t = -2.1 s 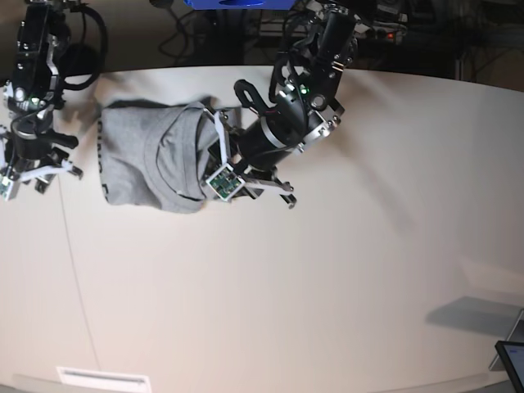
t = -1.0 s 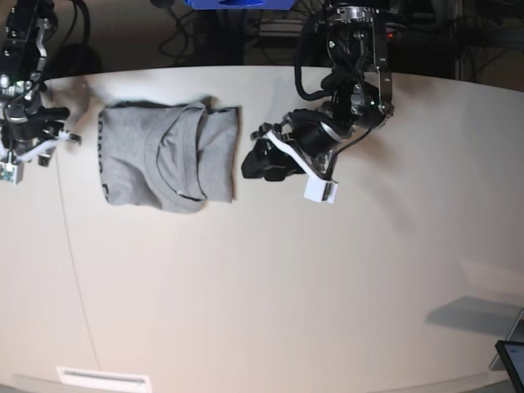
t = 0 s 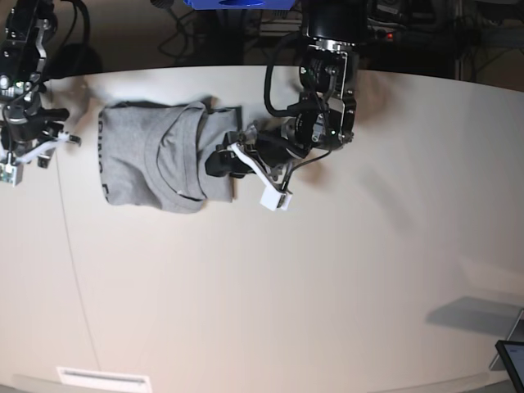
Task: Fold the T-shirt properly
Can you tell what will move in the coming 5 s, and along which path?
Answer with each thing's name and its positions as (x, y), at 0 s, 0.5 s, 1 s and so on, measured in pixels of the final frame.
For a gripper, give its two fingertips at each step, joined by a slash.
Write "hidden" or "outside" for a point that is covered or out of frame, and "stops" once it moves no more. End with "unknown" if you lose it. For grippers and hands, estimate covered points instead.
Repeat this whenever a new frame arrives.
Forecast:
folded gray T-shirt: (167, 154) (152, 154) (170, 158) (204, 172) (218, 178) (218, 178) (218, 178) (216, 181) (220, 192) (219, 197) (218, 198)
robot's left gripper: (223, 167)/(206, 164) (202, 167)/(185, 163) (217, 173)/(213, 172) (259, 189)/(256, 189) (286, 211)/(268, 207) (259, 130)/(259, 130) (258, 112)/(258, 112) (261, 145)/(261, 145) (271, 194)/(270, 194) (232, 225)/(232, 225) (281, 256)/(280, 256)
robot's right gripper: (45, 165)/(31, 160) (44, 166)/(31, 162) (43, 168)/(29, 164) (41, 172)/(27, 168) (81, 180)/(66, 180) (111, 234)/(110, 234) (140, 243)/(140, 244) (143, 218)/(143, 219) (145, 204)/(144, 204) (151, 164)/(150, 164) (137, 176)/(137, 176)

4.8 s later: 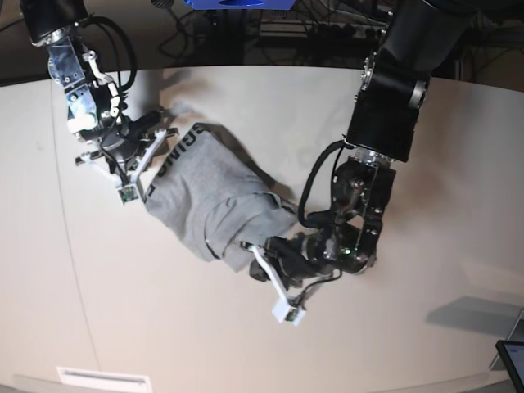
folded gray T-shirt: (218, 198) (218, 198) (218, 198) (216, 201) (208, 208) (203, 213) stops
robot's left gripper: (248, 262)/(248, 262) (293, 194)/(293, 194) (288, 168)/(288, 168) (272, 195)/(272, 195) (247, 226)/(247, 226) (239, 236)/(239, 236) (308, 287)/(308, 287) (331, 196)/(331, 196) (325, 169)/(325, 169) (327, 173)/(327, 173) (248, 201)/(248, 201)
robot's right gripper: (141, 167)/(141, 167) (105, 202)/(105, 202) (128, 221)/(128, 222) (148, 202)/(148, 202) (149, 187)/(149, 187) (149, 175)/(148, 175) (108, 192)/(108, 192) (159, 189)/(159, 189) (181, 173)/(180, 173) (183, 167)/(182, 167) (187, 186)/(187, 186)

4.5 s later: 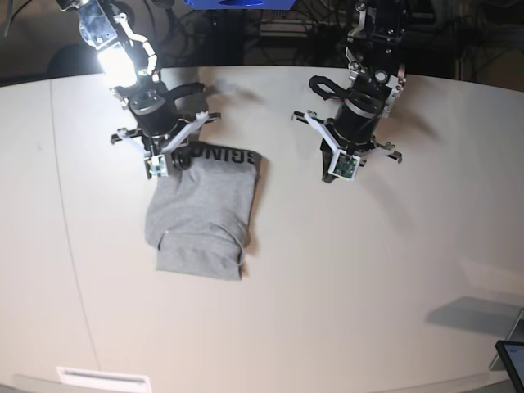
robot's left gripper: (327, 173)/(327, 173) (248, 201)/(248, 201) (231, 185)/(231, 185) (296, 170)/(296, 170) (296, 193)/(296, 193) (277, 197)/(276, 197) (262, 179)/(262, 179) (273, 181)/(272, 181) (274, 220)/(274, 220) (279, 194)/(279, 194) (351, 140)/(350, 140)
robot's right gripper: (183, 167)/(182, 167) (187, 186)/(187, 186) (185, 177)/(185, 177) (182, 175)/(182, 175) (185, 168)/(185, 168) (187, 189)/(187, 189) (180, 178)/(180, 178) (180, 178)/(180, 178) (179, 201)/(179, 201) (127, 204)/(127, 204) (100, 128)/(100, 128)

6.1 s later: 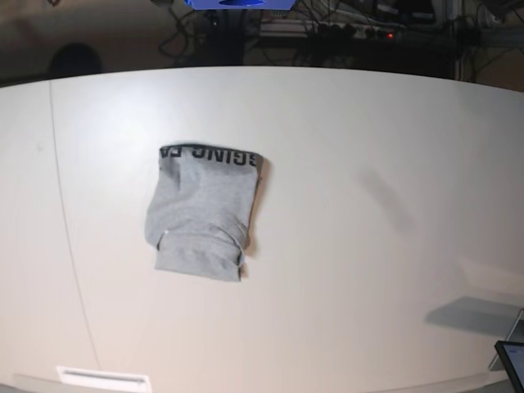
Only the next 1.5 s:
robot's left gripper: outside outside (314, 21)/(301, 21) (307, 14)/(294, 14)
robot's right gripper: outside (170, 33)/(146, 36) (169, 23)/(141, 27) (167, 17)/(138, 21)

